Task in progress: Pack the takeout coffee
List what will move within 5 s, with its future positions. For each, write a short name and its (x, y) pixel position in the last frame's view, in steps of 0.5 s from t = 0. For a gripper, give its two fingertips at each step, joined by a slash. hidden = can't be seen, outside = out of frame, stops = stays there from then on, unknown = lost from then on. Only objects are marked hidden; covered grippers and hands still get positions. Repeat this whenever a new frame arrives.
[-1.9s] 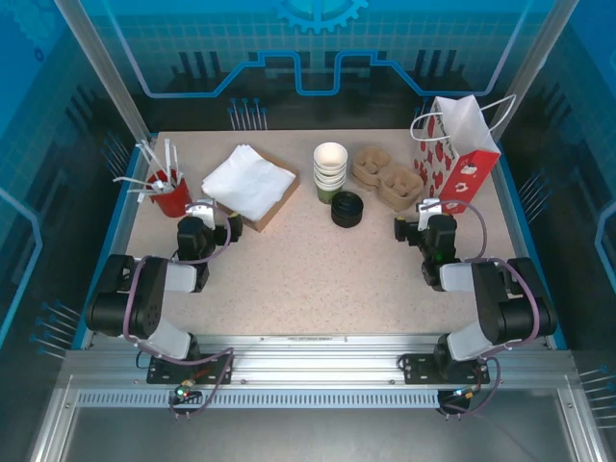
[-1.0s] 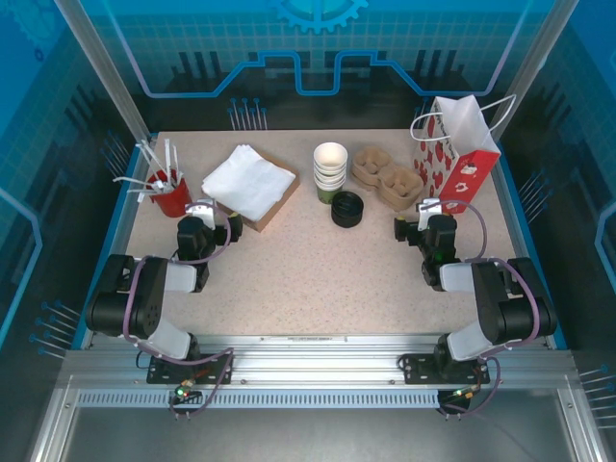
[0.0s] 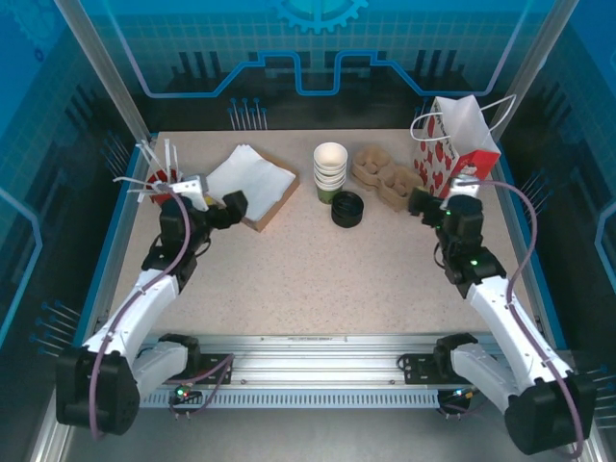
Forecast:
green paper cup: (330, 163) (330, 163) (330, 163) (330, 163) (331, 163) (328, 141) (320, 189) (311, 241) (306, 257) stops
robot's left gripper: (211, 199)/(240, 193) (263, 197)/(291, 200) (275, 196)/(303, 200) (275, 197)/(304, 202) (276, 197)/(304, 203) (272, 199)/(301, 205) (253, 210)/(282, 209) (242, 225)/(269, 222) (241, 226)/(269, 223) (253, 229)/(280, 229) (265, 222)/(292, 223)
robot's right gripper: (422, 188)/(457, 197) (341, 157)/(367, 153) (339, 156)/(351, 154) (343, 154)/(347, 153) (344, 152)/(345, 152) (342, 129)/(342, 129) (351, 130)/(352, 130) (325, 236)/(326, 235) (315, 242)/(317, 241) (329, 223)/(348, 215) (358, 205)/(376, 203)

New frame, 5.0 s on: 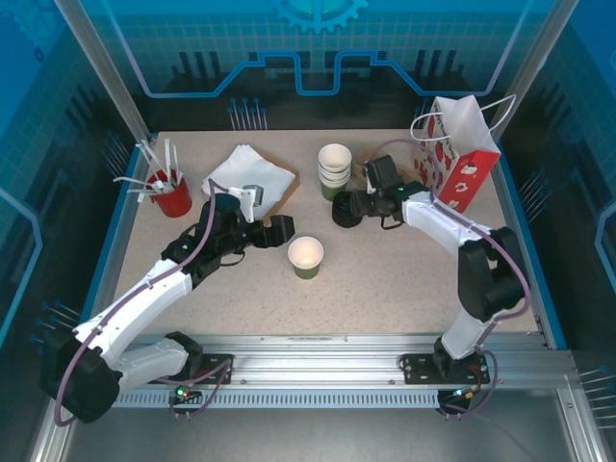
black cup lid: (348, 204) (348, 204) (346, 202) (348, 199) (349, 197) (349, 198) (349, 199) (349, 200) (349, 201) (350, 197) (341, 186)
robot's left gripper: (265, 222)/(293, 222) (267, 220)/(294, 222) (267, 220)/(295, 222) (267, 220)/(295, 222) (268, 220)/(295, 222) (268, 220)/(296, 222) (268, 220)/(296, 222) (268, 220)/(296, 222) (268, 220)/(296, 222) (268, 220)/(296, 222) (274, 210)/(297, 206)
robot's right gripper: (358, 204)/(375, 203) (356, 202)/(367, 201) (357, 202)/(363, 201) (359, 201)/(363, 201) (363, 198)/(367, 198) (362, 198)/(367, 198) (362, 200)/(367, 199) (362, 201)/(368, 201) (363, 201)/(366, 200) (364, 192)/(367, 191) (357, 191)/(360, 192)

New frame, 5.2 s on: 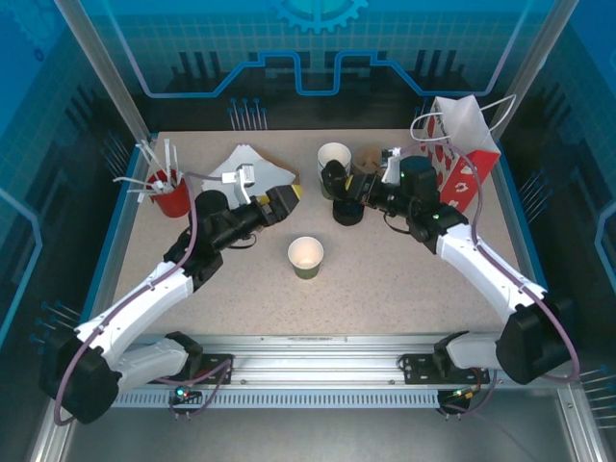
black cup lid: (335, 180) (324, 166) (320, 161) (316, 162) (315, 162) (313, 163) (309, 191) (306, 240) (305, 251) stops
robot's left gripper: (283, 196)/(300, 189) (308, 175)/(312, 162) (311, 168)/(311, 155) (312, 166)/(312, 155) (313, 166)/(312, 155) (312, 165)/(312, 155) (292, 192)/(305, 186) (292, 240)/(313, 249) (293, 244)/(314, 255) stops
robot's right gripper: (348, 182)/(350, 183) (333, 168)/(334, 170) (327, 167)/(328, 169) (323, 168)/(323, 169) (321, 168)/(321, 169) (320, 166)/(321, 169) (353, 176)/(366, 182) (361, 219)/(389, 215) (361, 223)/(389, 219) stops

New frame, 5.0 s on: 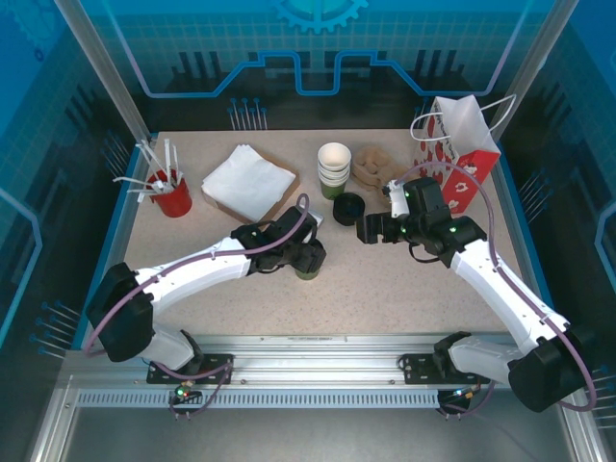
robot's left gripper: (296, 245)/(317, 256) (297, 245)/(317, 257) (297, 248)/(317, 259) (296, 250)/(316, 260) (297, 248)/(317, 258) (294, 251)/(318, 263) (293, 249)/(320, 262) (245, 231)/(274, 232) stops
robot's right gripper: (361, 226)/(389, 222) (360, 226)/(389, 222) (361, 230)/(389, 225) (360, 230)/(388, 226) (356, 231)/(385, 226) (355, 231)/(383, 226) (353, 232)/(381, 226) (309, 260)/(331, 236) (299, 263)/(316, 239) stops

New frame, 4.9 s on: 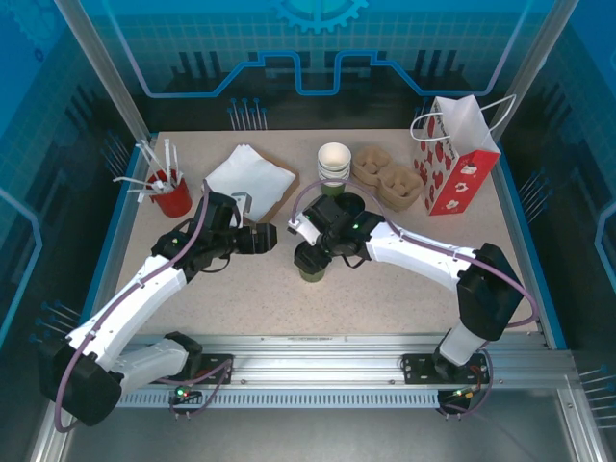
stack of black lids: (348, 209) (348, 209) hidden (348, 209) (348, 209) (346, 208) (329, 203) stops
robot's left gripper: (245, 234)/(272, 234) (245, 234)/(272, 234) (252, 227)/(278, 226) (273, 222)/(298, 224) (271, 221)/(296, 223) (270, 221)/(296, 223) (270, 220)/(296, 223) (270, 220)/(296, 223) (272, 221)/(298, 224) (286, 218)/(312, 224) (288, 217)/(314, 223)
robot's right gripper: (302, 260)/(316, 242) (299, 259)/(318, 239) (309, 239)/(331, 218) (356, 204)/(385, 195) (342, 227)/(370, 222) (334, 224)/(360, 220) (319, 216)/(344, 212) (317, 219)/(343, 215) (344, 201)/(373, 195) (384, 166)/(405, 161) (386, 172)/(400, 167)

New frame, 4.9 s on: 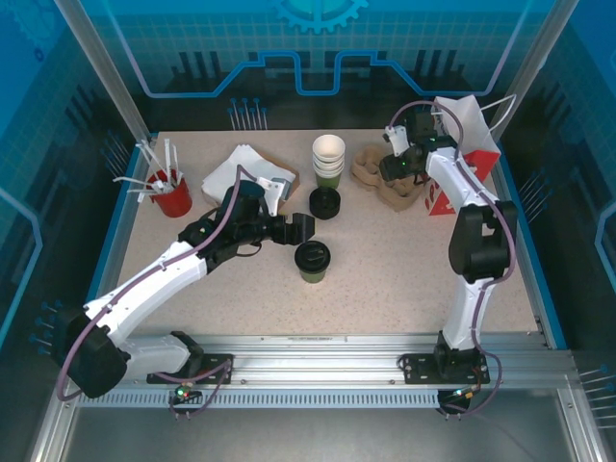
brown cardboard cup carrier: (388, 176) (388, 176) (388, 174) (388, 173) (389, 171) (392, 165) (387, 179) (364, 244) (357, 259) stops
robot's left gripper: (288, 217)/(314, 223) (288, 217)/(314, 223) (289, 216)/(315, 222) (289, 216)/(315, 222) (288, 216)/(315, 222) (288, 216)/(315, 222) (282, 219)/(309, 224) (273, 220)/(301, 225) (273, 221)/(301, 226) (278, 221)/(305, 226) (290, 213)/(316, 220)
robot's right gripper: (385, 172)/(399, 167) (384, 173)/(396, 167) (382, 174)/(393, 168) (381, 176)/(391, 169) (382, 174)/(389, 169) (384, 166)/(390, 161) (384, 178)/(393, 174) (355, 254)/(364, 250) (348, 260)/(361, 255) (371, 204)/(395, 198) (440, 130)/(464, 128)

